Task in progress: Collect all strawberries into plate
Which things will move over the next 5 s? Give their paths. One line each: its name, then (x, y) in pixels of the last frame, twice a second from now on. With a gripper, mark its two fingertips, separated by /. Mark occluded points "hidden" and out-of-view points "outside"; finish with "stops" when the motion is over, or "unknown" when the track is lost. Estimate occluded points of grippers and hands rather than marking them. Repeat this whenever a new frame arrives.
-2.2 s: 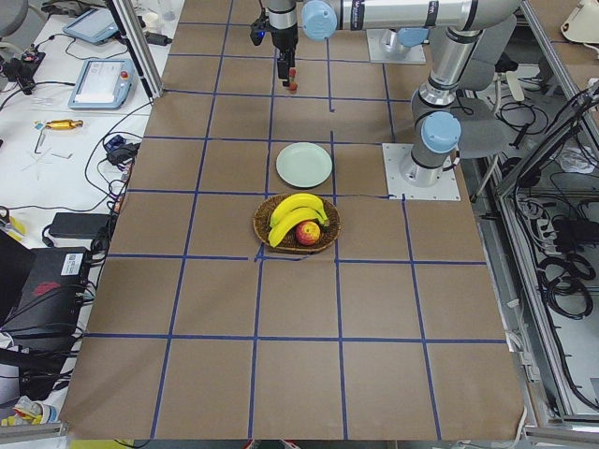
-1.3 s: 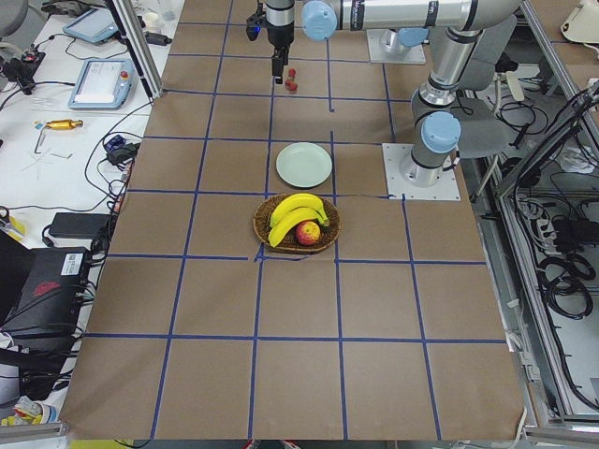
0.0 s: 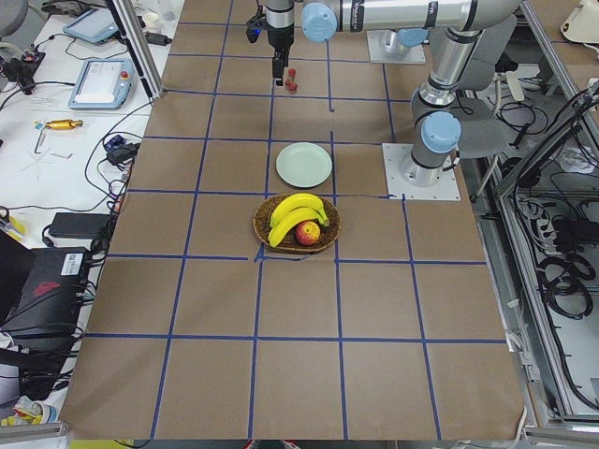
robot's right gripper: (289, 1)/outside (289, 9)/outside (288, 30)/(284, 18) (294, 51)/(287, 40) (300, 64)/(290, 55) (297, 72)/(288, 65) (296, 75)/(286, 68) (296, 77)/(287, 70) (295, 77)/(290, 74) (285, 60)/(280, 57) (275, 51)/(271, 47)

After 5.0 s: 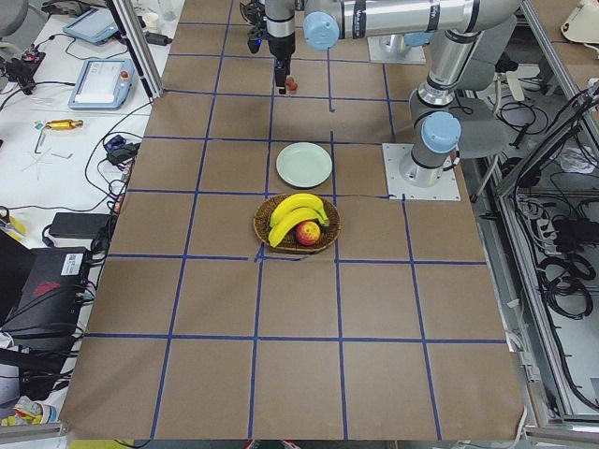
robot's left gripper: (283, 95)/(287, 77) (281, 104)/(282, 85) (283, 109)/(284, 90) stops
robot's right gripper: (275, 51)/(271, 47) (277, 60)/(273, 56) (283, 75)/(279, 71) (290, 92)/(286, 88) (293, 106)/(290, 102) (296, 111)/(292, 107) (298, 108)/(288, 99) (288, 79)/(279, 67) (280, 67)/(274, 54) (284, 73)/(285, 59) (285, 78)/(292, 64)

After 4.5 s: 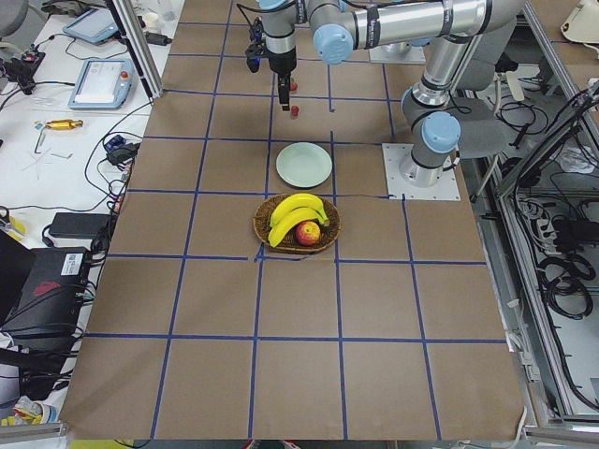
robot's right gripper: (283, 73)/(284, 58) (286, 78)/(292, 64) (281, 80)/(290, 67) (284, 83)/(294, 71) (285, 85)/(294, 74) (286, 85)/(295, 74) (288, 85)/(296, 76) (290, 85)/(294, 80) (286, 80)/(290, 75) (277, 67)/(281, 63) (277, 80)/(280, 76)

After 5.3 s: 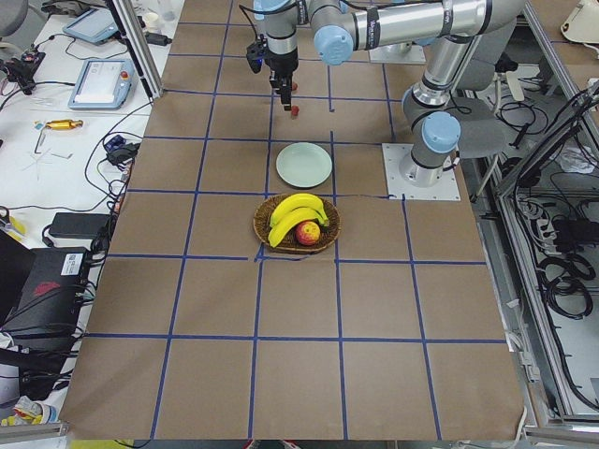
robot's right gripper: (280, 94)/(281, 89) (285, 104)/(286, 99) (289, 108)/(290, 100) (286, 100)/(288, 86) (292, 87)/(291, 73) (304, 86)/(298, 73) (304, 89)/(297, 77) (301, 92)/(294, 81) (299, 90)/(297, 86) (297, 88)/(295, 84) (290, 82)/(287, 78)

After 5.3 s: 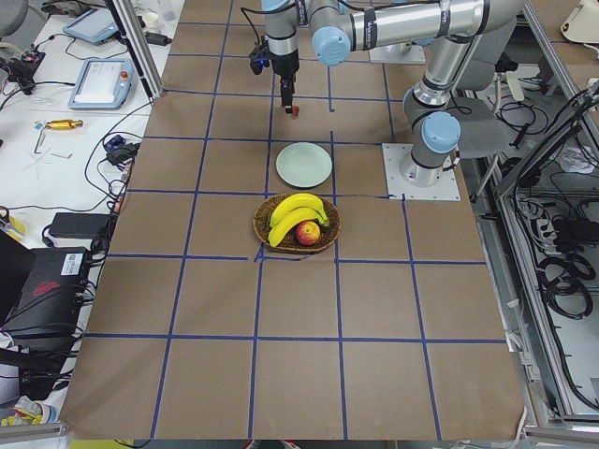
robot's left gripper: (290, 114)/(291, 96) (290, 114)/(291, 96) (289, 114)/(291, 96) (290, 115)/(291, 97) (291, 115)/(291, 97) (291, 115)/(291, 97) (289, 114)/(289, 96) (286, 104)/(286, 87) (272, 101)/(269, 83) (265, 112)/(258, 95) (265, 122)/(257, 105)
robot's right gripper: (290, 85)/(288, 81) (292, 99)/(290, 96) (294, 111)/(292, 107) (298, 116)/(296, 113) (302, 119)/(299, 115) (303, 113)/(296, 102) (293, 86)/(285, 72) (284, 38)/(281, 24) (287, 14)/(284, 1) (288, 14)/(286, 1) (292, 18)/(289, 5)

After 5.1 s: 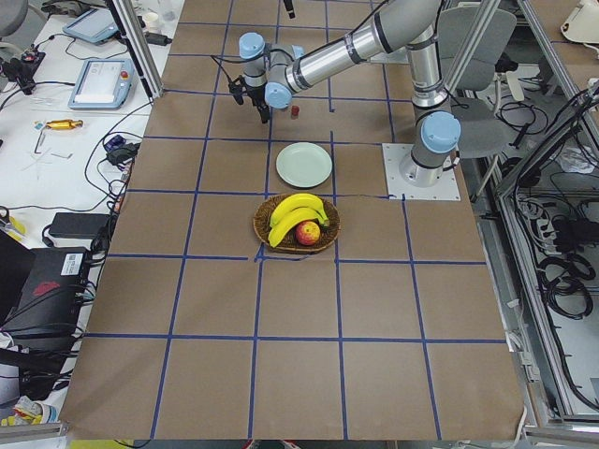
red strawberry: hidden hidden hidden hidden (266, 119) (279, 142) (291, 163) (302, 170) (308, 173) stops
robot's left gripper: (265, 123)/(256, 107) (268, 125)/(259, 111) (269, 127)/(261, 114) (265, 121)/(262, 116) (267, 123)/(265, 118) (280, 150)/(281, 145) (292, 167)/(294, 162) (292, 169)/(295, 159) (281, 151)/(284, 137) (282, 134)/(283, 119) (282, 132)/(283, 117)

